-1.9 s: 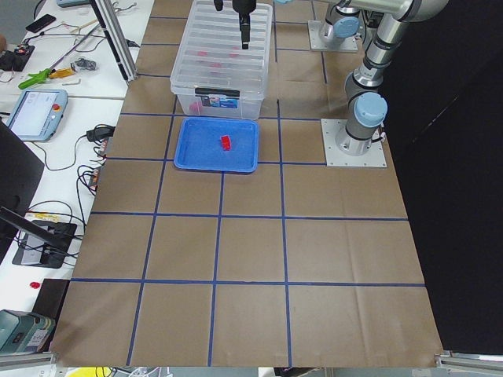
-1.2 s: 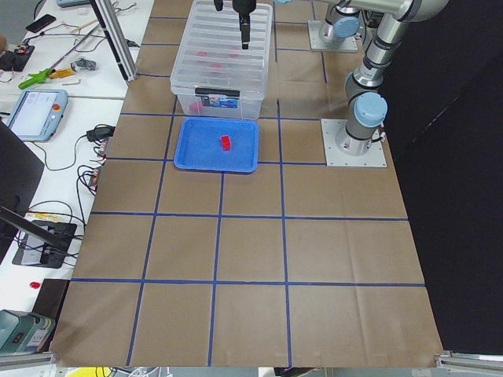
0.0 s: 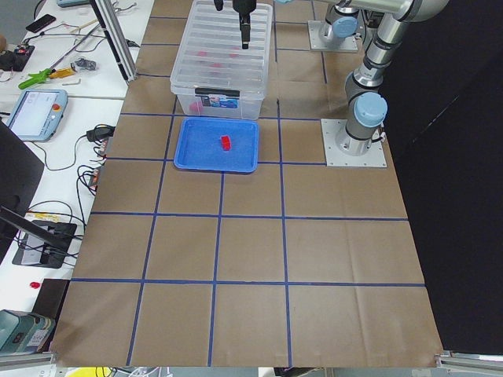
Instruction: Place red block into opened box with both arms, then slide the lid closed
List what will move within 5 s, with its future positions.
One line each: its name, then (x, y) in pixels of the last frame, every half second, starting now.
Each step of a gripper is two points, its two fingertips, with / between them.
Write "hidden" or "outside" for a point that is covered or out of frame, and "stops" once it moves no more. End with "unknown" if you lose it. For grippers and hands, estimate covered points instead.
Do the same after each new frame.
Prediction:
clear ribbed plastic lid: (226, 44) (226, 44) (226, 44) (226, 44) (226, 44) (226, 43) (226, 40) (227, 36) (228, 30) (229, 23) (230, 18)
robot's left gripper: (245, 49)/(244, 33) (245, 49)/(244, 33) (245, 49)/(244, 33) (245, 50)/(244, 34) (245, 49)/(244, 33) (245, 49)/(244, 33) (245, 49)/(244, 33) (245, 50)/(244, 34) (240, 53)/(244, 38) (234, 62)/(247, 48) (229, 80)/(249, 70)
robot's right gripper: outside outside outside outside (241, 4)/outside (241, 8)/outside (240, 8)/outside (239, 4)/outside outside outside outside

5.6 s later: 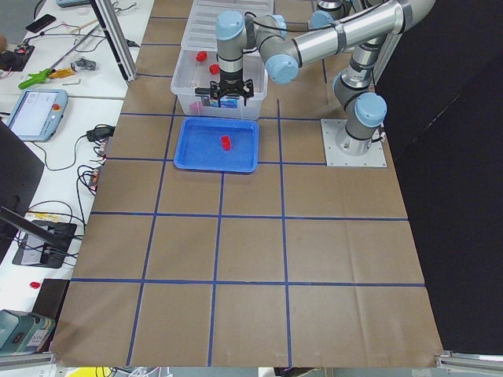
red block: (226, 143) (226, 143) (226, 143) (225, 143) (223, 141) (222, 140) (223, 111) (224, 94) (225, 88) (226, 83) hidden
robot's left gripper: (221, 107)/(244, 105) (218, 127)/(240, 125) (216, 138)/(237, 136) (216, 142)/(236, 139) (218, 144)/(235, 141) (219, 140)/(227, 139) (219, 114)/(228, 113) (224, 78)/(232, 78) (224, 74)/(232, 73) (223, 88)/(230, 87) (225, 97)/(232, 97)

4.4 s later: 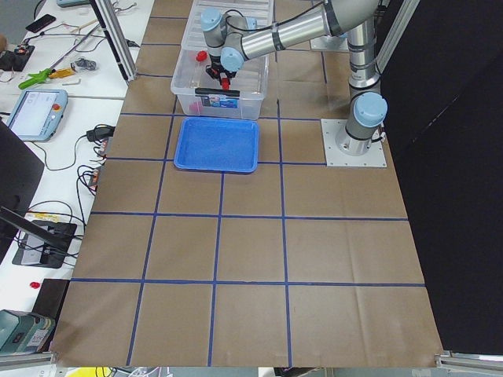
robot's left gripper: (223, 85)/(230, 84) (225, 97)/(232, 96) (221, 96)/(233, 95) (219, 73)/(239, 70) (228, 46)/(249, 39) (231, 40)/(246, 27) (238, 45)/(244, 31) (242, 48)/(242, 33) stops

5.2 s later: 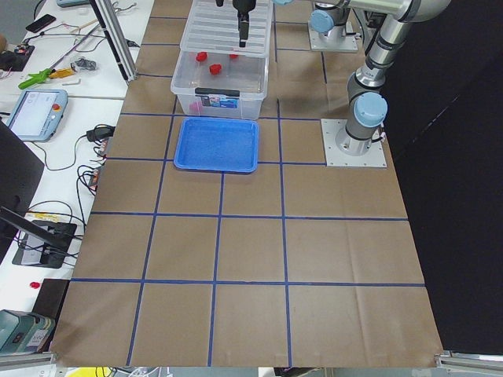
clear ribbed plastic lid: (230, 14) (230, 17) (229, 21) (228, 26) (227, 30) (227, 35) (226, 38) (226, 40) stops
robot's right gripper: outside outside outside outside outside outside (241, 3)/outside (242, 7)/outside outside outside outside

